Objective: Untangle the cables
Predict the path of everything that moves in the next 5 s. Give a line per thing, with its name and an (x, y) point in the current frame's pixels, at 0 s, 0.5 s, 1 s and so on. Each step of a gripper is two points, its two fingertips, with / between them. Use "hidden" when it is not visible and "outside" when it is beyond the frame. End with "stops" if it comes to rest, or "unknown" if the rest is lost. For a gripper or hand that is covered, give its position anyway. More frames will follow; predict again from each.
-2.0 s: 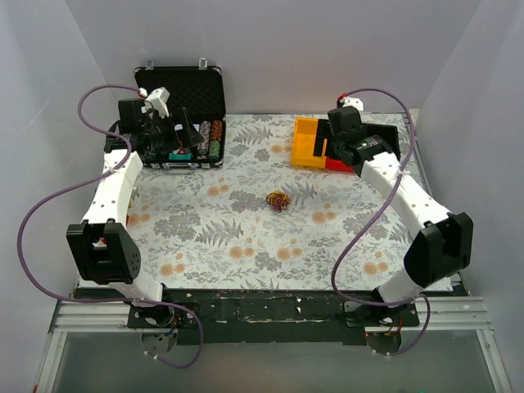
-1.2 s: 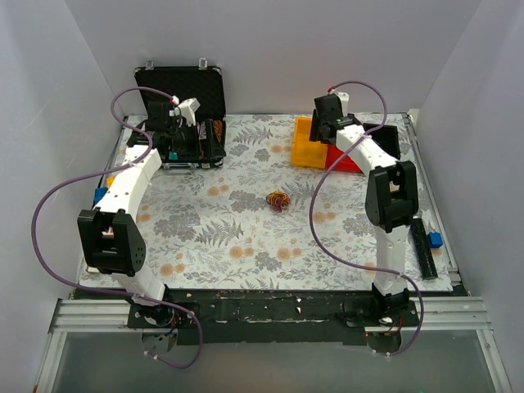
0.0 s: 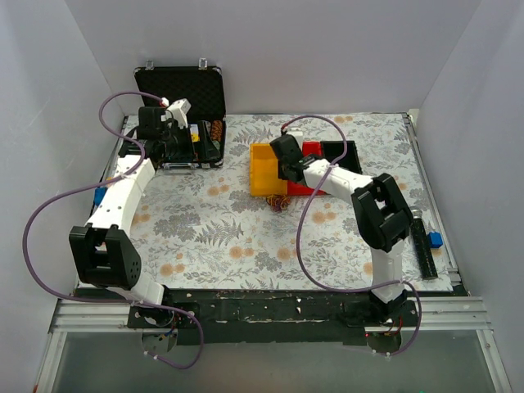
yellow, red and black joined bins: (305, 169) (296, 205) (280, 204) (282, 211) (278, 210) (272, 207) stops
tangle of thin coloured cables: (278, 201) (270, 244) (269, 246) (272, 254) (273, 255) (273, 255) (271, 256) (266, 259) (268, 267) stops
robot's left gripper: (196, 156)/(220, 153) (194, 158)/(218, 157) (191, 162)/(216, 163) (192, 174)/(215, 181) (204, 189)/(226, 202) (203, 190)/(225, 203) (230, 221)/(242, 245) (247, 234)/(256, 261) (264, 245)/(269, 273) (269, 255)/(272, 273) (270, 265)/(270, 268)
robot's right gripper: (285, 173)/(289, 173) (274, 211)/(280, 211) (258, 210)/(263, 210) (265, 225)/(278, 223) (261, 236)/(268, 234) (249, 222)/(261, 219) (276, 253)/(288, 250) (279, 262)/(279, 262) (282, 268)/(282, 268) (278, 269)/(278, 269) (274, 267)/(274, 267)

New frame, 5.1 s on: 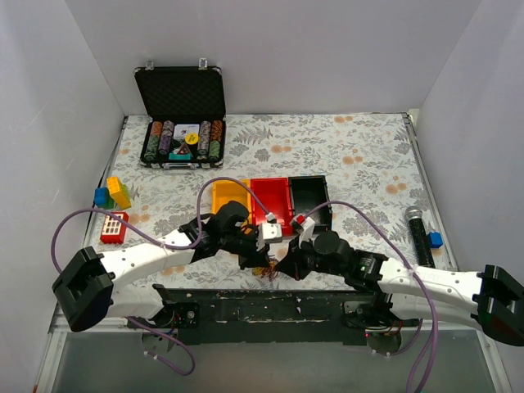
tangle of thin coloured cables: (265, 269) (261, 268) (263, 263) (271, 263) (283, 264) (284, 264) (284, 264) (284, 264) (281, 265) (276, 260) (270, 246)
robot's left gripper: (270, 265)/(270, 266) (265, 264)/(265, 265) (266, 256)/(267, 257) (267, 255)/(268, 257) (261, 245)/(268, 262) (267, 254)/(271, 269) (274, 254)/(276, 265) (274, 260)/(275, 269) (270, 264)/(270, 265) (255, 253)/(256, 255) (242, 221)/(242, 222)
robot's right gripper: (275, 266)/(275, 266) (279, 273)/(288, 266) (271, 272)/(280, 265) (274, 262)/(274, 262) (288, 273)/(288, 273) (288, 275)/(288, 275) (287, 276)/(287, 276) (287, 276)/(287, 276) (289, 275)/(289, 275) (299, 273)/(299, 273) (307, 273)/(307, 273)

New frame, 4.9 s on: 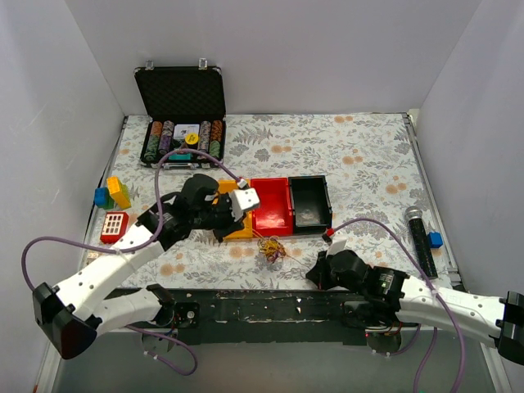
tangle of thin coloured cables: (272, 249) (258, 229) (232, 195) (209, 175) (207, 184) (207, 197) (217, 220) (243, 246) stops
robot's left gripper: (243, 226)/(244, 227) (226, 199)/(227, 201) (183, 154)/(185, 155) (109, 102)/(111, 102) outside outside (24, 104)/(27, 105) (236, 209)/(237, 210) (211, 212)/(212, 214) (197, 224)/(197, 226) (187, 230)/(188, 231)
robot's right gripper: (307, 275)/(307, 275) (314, 273)/(314, 273) (320, 257)/(320, 257) (337, 262)/(337, 262) (349, 254)/(349, 254) (363, 243)/(363, 243) (362, 240)/(362, 240) (360, 244)/(360, 244) (304, 244)/(320, 237) (269, 252)/(280, 240) (262, 251)/(270, 241)

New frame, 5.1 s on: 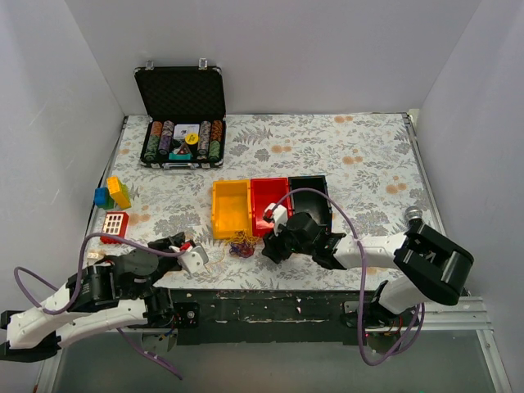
tangle of thin coloured cables: (242, 246) (244, 247) (247, 248) (251, 250) (253, 251) (253, 251) (254, 251) (257, 253) stops
robot's left gripper: (184, 232)/(185, 234) (171, 238)/(179, 258) (215, 235)/(222, 266) (223, 228)/(238, 254) (234, 244)/(241, 268) (231, 250)/(236, 261) (234, 254)/(234, 255) (228, 246)/(228, 247) (237, 251)/(241, 263) (243, 247)/(249, 260) (248, 253)/(249, 256)
robot's right gripper: (262, 252)/(270, 242) (269, 250)/(269, 250) (274, 254)/(274, 254) (278, 257)/(278, 257) (278, 256)/(278, 256) (278, 255)/(278, 255) (279, 255)/(279, 255) (286, 258)/(286, 258) stops

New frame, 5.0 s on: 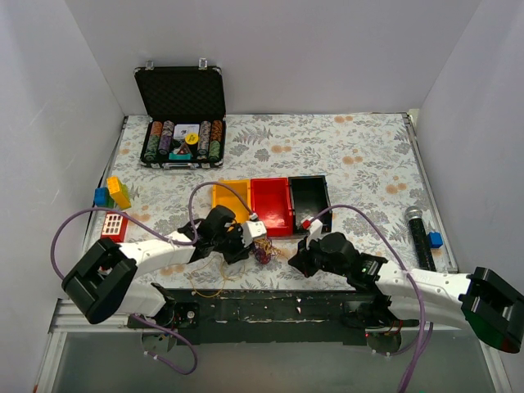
tangle of thin coloured cables: (260, 251) (264, 254) (268, 257) (270, 258) (271, 255) (271, 255) (272, 255) (275, 254) (279, 252) (281, 252) (283, 253)
robot's left gripper: (247, 253)/(249, 257) (243, 253)/(243, 253) (229, 247)/(229, 248) (198, 224)/(199, 225) (178, 218)/(199, 239) (233, 220)/(241, 249) (249, 244)/(255, 269) (258, 237)/(265, 261) (256, 254)/(256, 255) (255, 254)/(257, 262) (257, 260)/(257, 261)
robot's right gripper: (288, 261)/(288, 261) (291, 261)/(291, 261) (298, 262)/(298, 262) (301, 263)/(301, 263) (300, 263)/(300, 263) (299, 263)/(299, 263) (299, 263)/(299, 263) (299, 266)/(299, 266) (301, 269)/(301, 269) stops

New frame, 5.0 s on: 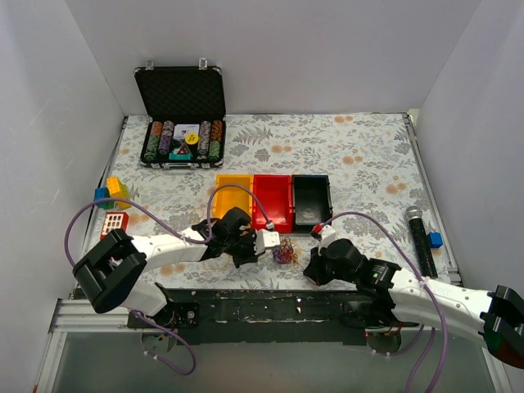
tangle of thin coloured cables: (283, 253) (281, 255) (274, 251) (283, 252) (284, 253) (279, 252) (276, 248) (276, 242) (271, 231) (233, 207) (196, 183)
robot's left gripper: (257, 260)/(257, 262) (245, 254)/(245, 255) (222, 233)/(222, 235) (198, 228)/(199, 229) (238, 223)/(243, 245) (256, 230)/(258, 260) (266, 247)/(265, 275) (276, 251)/(276, 254) (261, 228)/(262, 229) (231, 181)/(232, 182) (190, 147)/(192, 148)
robot's right gripper: (304, 272)/(304, 272) (305, 268)/(305, 268) (304, 257)/(304, 257) (308, 252)/(308, 252) (295, 246)/(295, 246) (286, 247)/(286, 247) (281, 237)/(281, 237) (283, 237)/(283, 237) (294, 240)/(294, 240) (297, 244)/(297, 244) (310, 245)/(310, 245)

